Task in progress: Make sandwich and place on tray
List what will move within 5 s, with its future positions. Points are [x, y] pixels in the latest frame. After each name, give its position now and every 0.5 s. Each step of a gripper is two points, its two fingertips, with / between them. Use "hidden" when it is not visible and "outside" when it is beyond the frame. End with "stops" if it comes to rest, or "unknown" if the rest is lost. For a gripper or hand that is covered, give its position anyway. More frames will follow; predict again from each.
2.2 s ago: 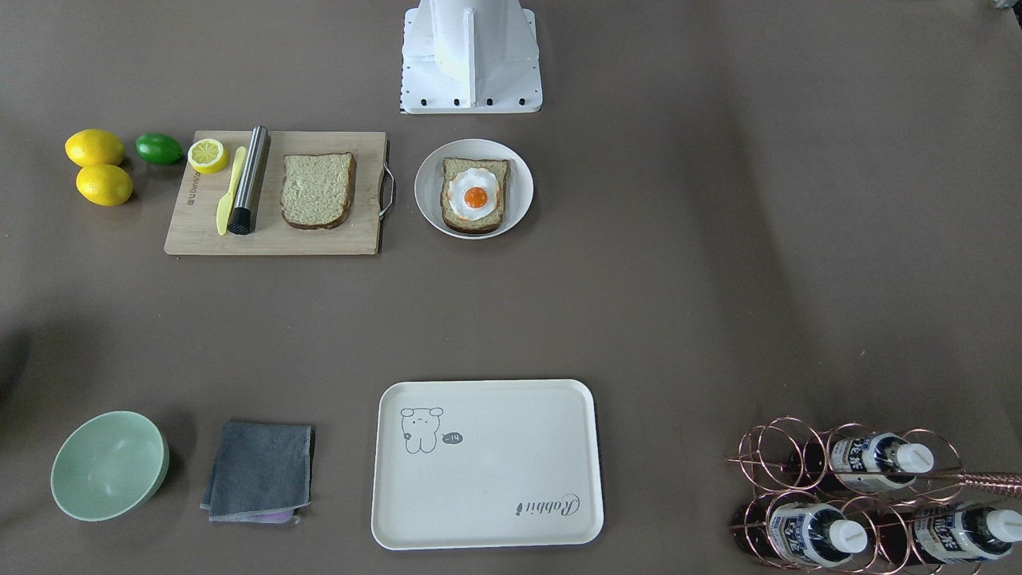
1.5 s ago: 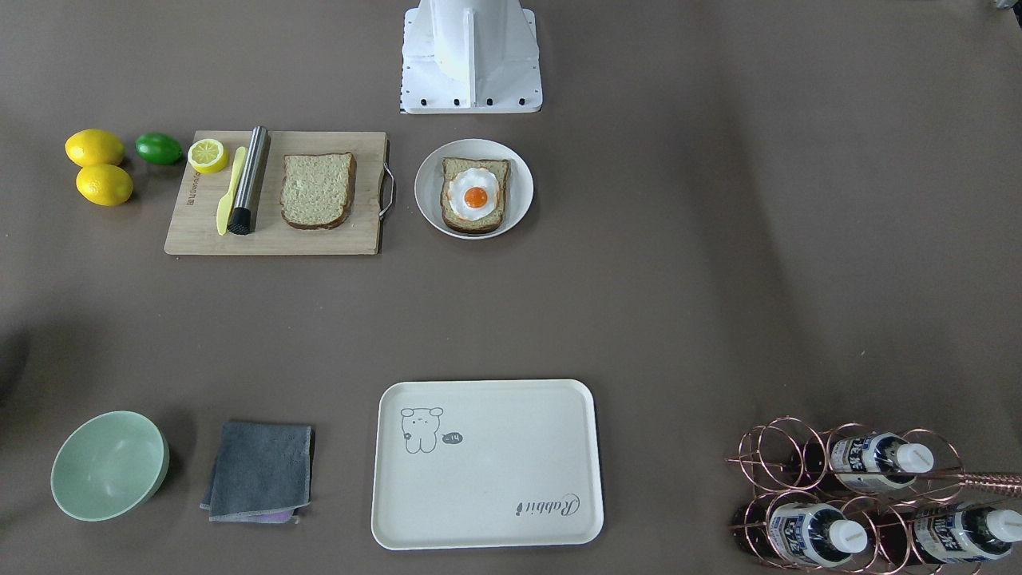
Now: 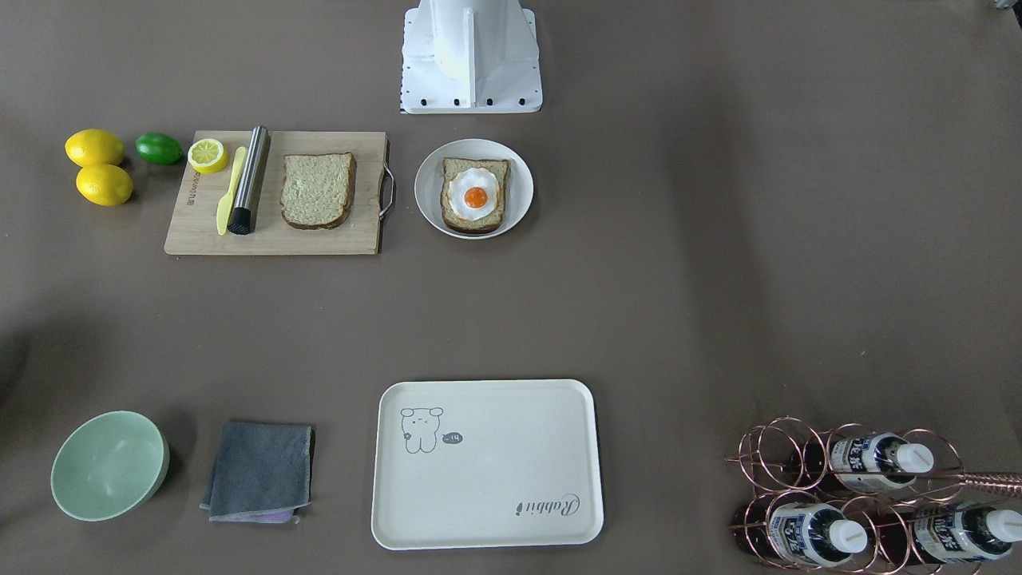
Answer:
plain bread slice: [318, 190] [318, 190] [318, 190] [318, 190] [318, 190] [318, 190] [318, 190] [318, 190] [318, 190] [330, 188] [342, 185]
robot's right gripper: outside outside [68, 206]/outside [209, 196]/[151, 202] [285, 181]/[233, 186] [315, 169]/[266, 173] [321, 175]/[276, 177] [317, 183]/[277, 186] [313, 187]/[280, 189] [300, 188]/[296, 188] [306, 183]/[305, 183]

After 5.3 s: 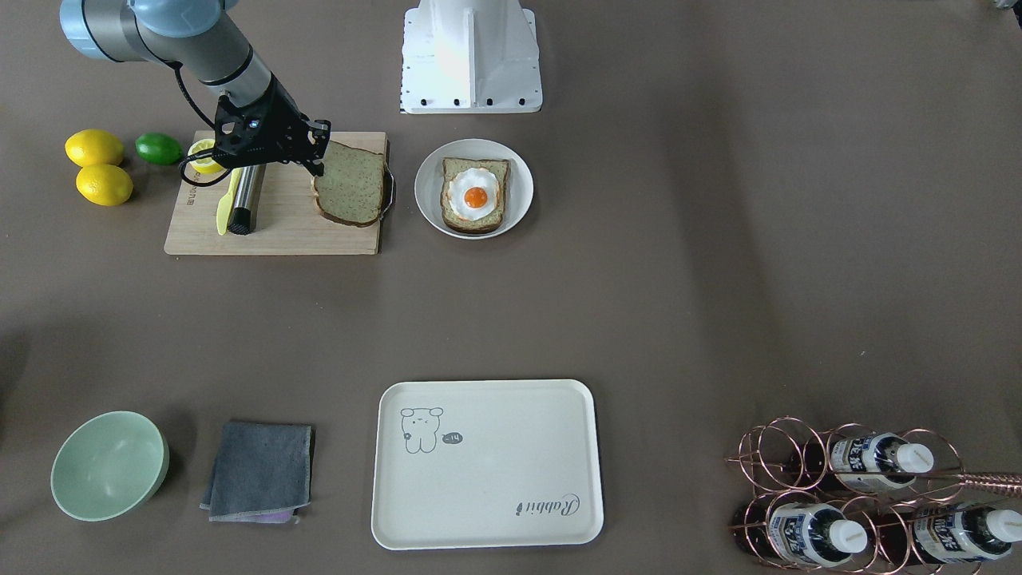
plain bread slice: [350, 184] [391, 175] [432, 166] [462, 162] [466, 170] [471, 177] stops
robot's left gripper: outside outside outside outside outside outside outside outside outside outside/[979, 126] [884, 147]/[835, 146]
robot's right gripper: [322, 172]/[320, 172] [361, 158]/[360, 159] [411, 144]/[410, 144] [449, 157]/[448, 157] [455, 169]/[454, 170] [447, 174]/[446, 175] [453, 176]/[436, 180] [454, 181]/[411, 192] [401, 210]/[354, 221] [303, 217]/[249, 229] [194, 227]/[136, 242]

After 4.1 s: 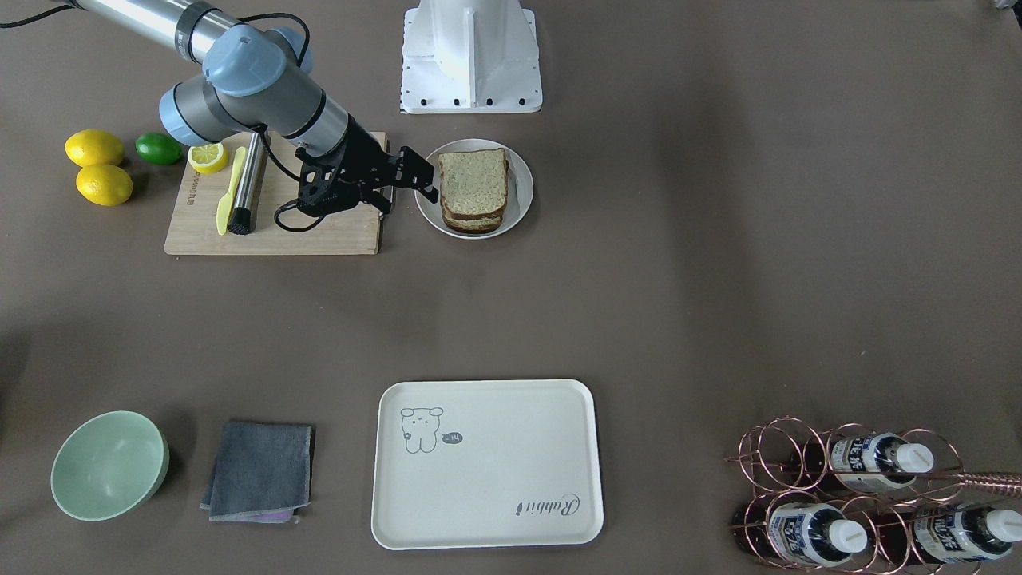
robot's left gripper: outside [994, 131]/[945, 127] [830, 155]/[779, 154] [642, 161]/[590, 160] [582, 171]/[538, 169] [558, 188]/[520, 186] [546, 188]/[521, 186] [542, 189]/[521, 187] [537, 188]/[520, 187] [529, 185]/[524, 184] [531, 188]/[529, 188]
robot's right gripper: [379, 210]/[329, 221] [269, 222]/[213, 235] [181, 228]/[122, 243] [146, 231]/[86, 243] [114, 227]/[54, 239] [105, 225]/[45, 236] stops

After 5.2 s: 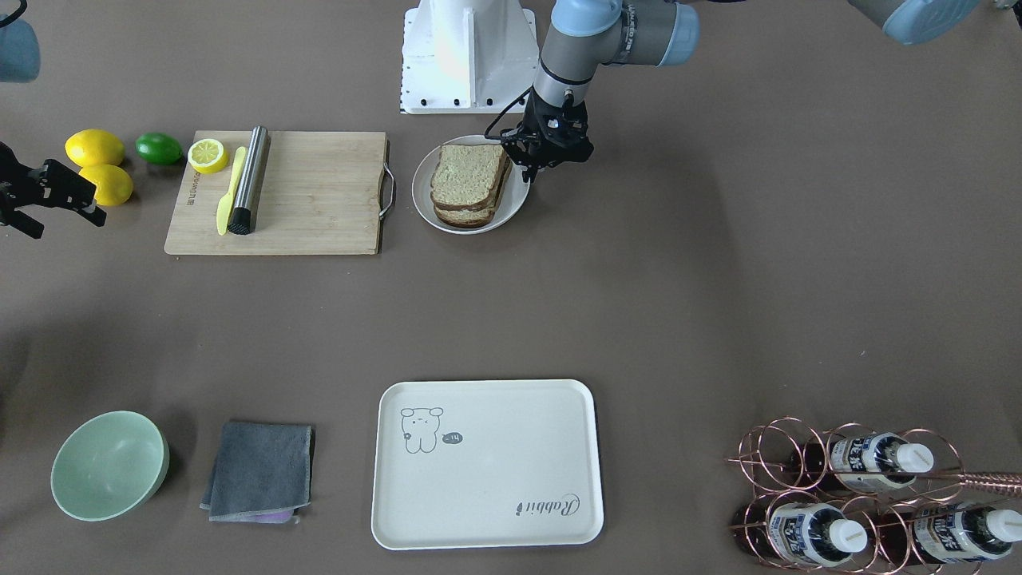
plain bread slice: [466, 176] [480, 258] [494, 341] [491, 383] [487, 423] [481, 452] [472, 452] stops
white round plate: [471, 184] [487, 265] [504, 347] [501, 389] [498, 428] [492, 456] [481, 455] stops
bread slice with fried egg: [470, 188] [485, 271] [500, 354] [497, 395] [493, 433] [488, 461] [478, 460] stops
robot's left gripper: [540, 198]/[538, 198] [560, 244]/[558, 244] [572, 335]/[570, 335] [583, 403]/[581, 403] [571, 438]/[568, 438] [555, 446]/[553, 446] [559, 442]/[536, 443] [592, 424]/[544, 429] [674, 312]/[622, 314] [823, 228]/[767, 226] outside/[960, 185]
robot's right gripper: [101, 222]/[42, 233] [102, 221]/[42, 233] [103, 221]/[43, 233] [103, 222]/[43, 235] [99, 223]/[38, 235] [95, 223]/[35, 236] [95, 223]/[34, 236] [89, 223]/[28, 235] [56, 221]/outside outside outside

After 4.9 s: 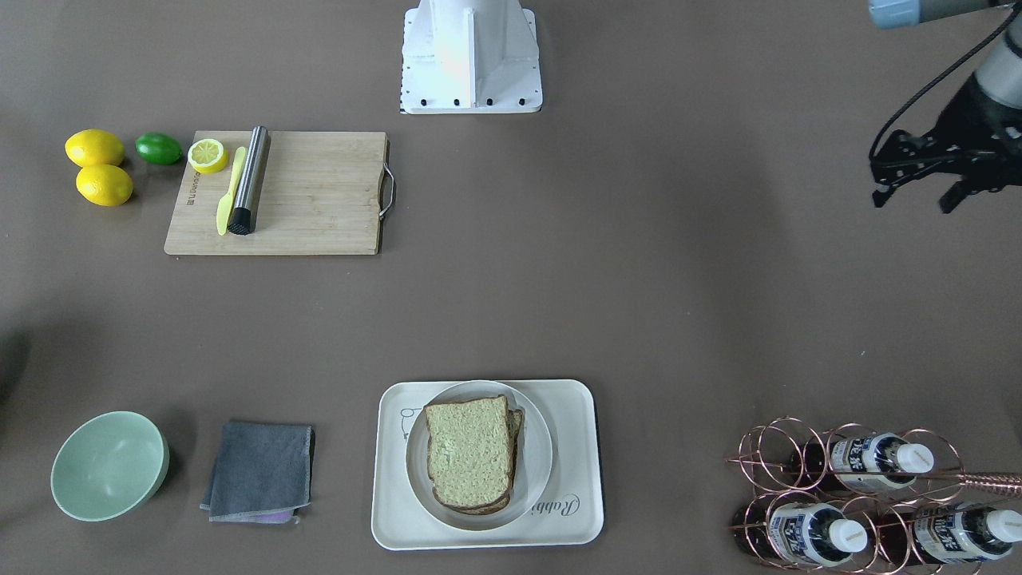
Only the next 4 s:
robot's left gripper: [983, 201]/[918, 195] outside outside stops

